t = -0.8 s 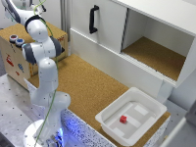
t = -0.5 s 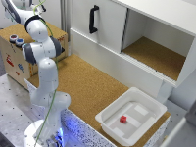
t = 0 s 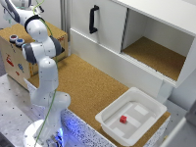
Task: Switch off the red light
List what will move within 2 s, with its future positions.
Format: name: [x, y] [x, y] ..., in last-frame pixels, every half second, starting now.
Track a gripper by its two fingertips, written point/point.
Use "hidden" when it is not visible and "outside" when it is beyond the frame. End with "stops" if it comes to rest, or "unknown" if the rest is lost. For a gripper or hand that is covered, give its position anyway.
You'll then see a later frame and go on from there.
gripper: [21, 20]/[12, 23] [17, 24]/[7, 27] [14, 25]/[4, 29] [12, 27]/[7, 28] [12, 29]/[12, 29]

